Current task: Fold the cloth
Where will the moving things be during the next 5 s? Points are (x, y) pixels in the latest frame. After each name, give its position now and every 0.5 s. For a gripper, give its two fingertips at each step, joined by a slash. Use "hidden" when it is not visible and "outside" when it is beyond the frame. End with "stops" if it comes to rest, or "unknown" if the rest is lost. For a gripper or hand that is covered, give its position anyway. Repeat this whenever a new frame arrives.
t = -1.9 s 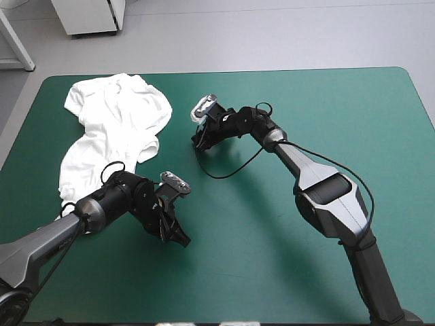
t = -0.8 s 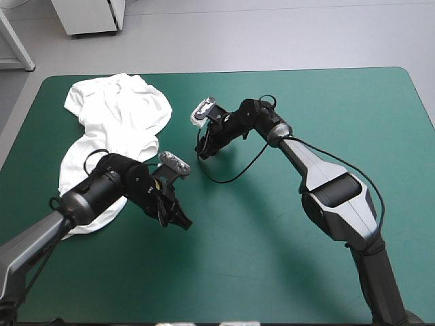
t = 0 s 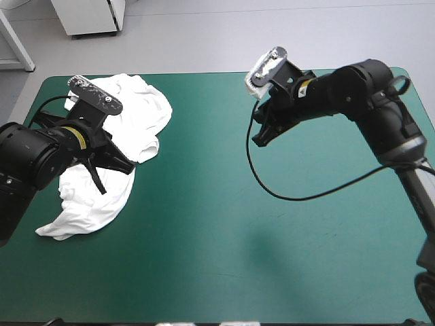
white T-shirt: (106, 151) (106, 151) (106, 151) (107, 151) (109, 151) (123, 151) (185, 167) (242, 181) stops
left gripper: (117, 151)/(102, 166) (109, 123)/(83, 123) (111, 127)/(93, 127) (114, 131)/(103, 132) (119, 134)/(115, 136) (135, 135)/(132, 137) (203, 155)/(198, 158) (260, 171)/(255, 175) (194, 129)/(181, 142) (146, 165)/(131, 178) (137, 187)/(121, 196)
right gripper: (254, 115)/(258, 122) (265, 150)/(268, 156) (264, 153)/(273, 162) (263, 156)/(278, 167) (262, 158)/(282, 171) (262, 158)/(282, 171) (268, 151)/(288, 170) (274, 145)/(293, 169) stops

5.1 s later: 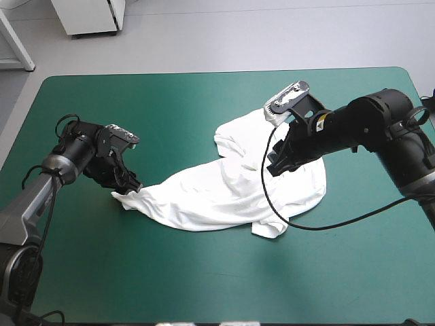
white T-shirt: (241, 182) (242, 182) (243, 182) (243, 182) (243, 182) (242, 180) (241, 191) (239, 206) (236, 216) (228, 210) (219, 204)
left gripper: (138, 188)/(122, 196) (140, 196)/(131, 202) (137, 199)/(133, 202) (137, 200)/(133, 202) (137, 200)/(133, 202) (133, 187)/(128, 190) outside outside outside outside outside
right gripper: (275, 146)/(294, 169) (281, 144)/(301, 166) (290, 142)/(306, 162) (310, 148)/(322, 162) (315, 170)/(320, 175) (312, 160)/(315, 165) (335, 114)/(340, 116) (366, 62)/(372, 59) (383, 25)/(391, 20) (348, 55)/(355, 52) (313, 84)/(319, 85)

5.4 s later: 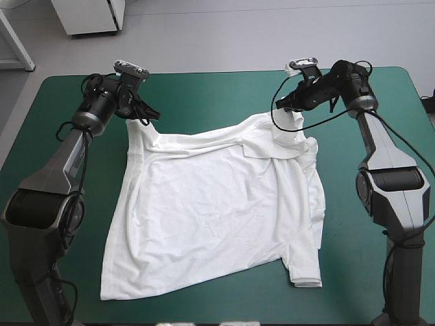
white T-shirt: (212, 200) (212, 199) (212, 199) (212, 199) (212, 199) (212, 199) (221, 194) (234, 189) (258, 181) (281, 177) (281, 177)
left gripper: (138, 119)/(133, 120) (136, 110)/(121, 120) (99, 94)/(81, 110) (86, 118)/(67, 135) (103, 127)/(83, 147) (103, 127)/(83, 147) (100, 126)/(80, 147) (98, 126)/(78, 146) (108, 125)/(89, 144) (115, 123)/(98, 141) (124, 112)/(108, 129)
right gripper: (285, 108)/(290, 111) (298, 102)/(309, 106) (314, 124)/(319, 137) (309, 189)/(315, 207) (308, 202)/(314, 219) (313, 213)/(316, 216) (337, 198)/(341, 201) (364, 174)/(368, 177) (396, 135)/(400, 138) (405, 136)/(409, 139) (370, 126)/(378, 137)

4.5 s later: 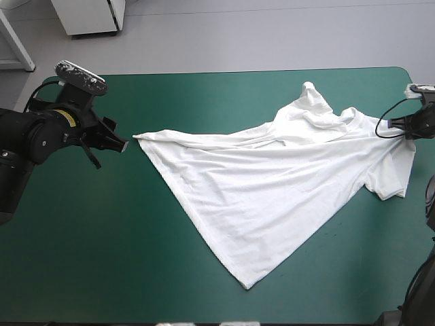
white T-shirt: (281, 177) (281, 177) (281, 177) (281, 177) (281, 177) (281, 177) (281, 177) (281, 177) (280, 176) (274, 169) (263, 147)
left gripper: (115, 123)/(98, 141) (124, 112)/(108, 129) (133, 101)/(118, 118) (142, 110)/(128, 123) (148, 128)/(138, 137) (149, 132)/(143, 137) (150, 134)/(147, 137) (152, 134)/(149, 137) (152, 134)/(149, 137) (146, 118)/(142, 120) (122, 78)/(118, 83)
right gripper: (406, 137)/(410, 139) (371, 126)/(379, 137) (336, 116)/(348, 134) (299, 134)/(314, 155) (267, 170)/(285, 190) (263, 198)/(280, 216) (257, 232)/(270, 252) (251, 263)/(256, 285) (241, 269)/(243, 280) (229, 246)/(231, 250) (232, 165)/(235, 171)

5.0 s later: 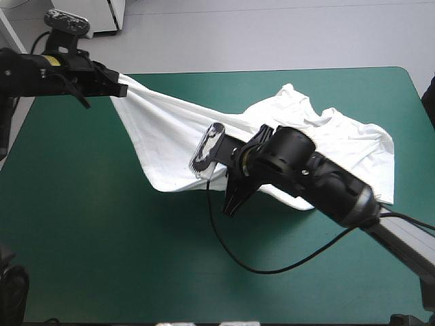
white T-shirt: (262, 145) (227, 142) (221, 125) (216, 114) (237, 97) (227, 70) (230, 44) (241, 64) (241, 93) (242, 123) (243, 157)
left gripper: (120, 75)/(116, 80) (75, 64)/(72, 72) outside outside outside outside outside (135, 27)/(132, 31) (136, 64)/(133, 68) (134, 126)/(130, 130) (128, 197)/(124, 201)
right gripper: (232, 158)/(236, 164) (312, 59)/(318, 65) (394, 11)/(401, 3) outside outside outside outside (347, 20)/(351, 24) (341, 70)/(345, 74) (342, 134)/(346, 138) (342, 202)/(346, 207)

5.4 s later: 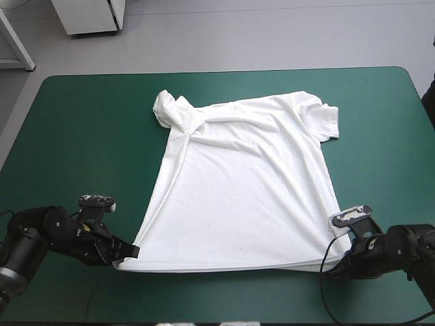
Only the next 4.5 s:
white T-shirt: (243, 186) (242, 198) (244, 202) (245, 204) (245, 204) (245, 204) (245, 204) (245, 204) (245, 203) (245, 190)
left gripper: (123, 259)/(119, 262) (123, 275)/(117, 280) (124, 266)/(111, 280) (124, 266)/(108, 285) (127, 275)/(112, 293) (130, 279)/(120, 290) (128, 284)/(124, 287) (131, 276)/(127, 279) (132, 269)/(128, 272) (129, 221)/(126, 226)
right gripper: (342, 262)/(345, 266) (347, 264)/(352, 271) (354, 261)/(364, 279) (358, 262)/(371, 287) (358, 267)/(370, 294) (359, 269)/(371, 296) (351, 268)/(363, 293) (344, 274)/(351, 289) (345, 282)/(349, 287) (334, 244)/(338, 249)

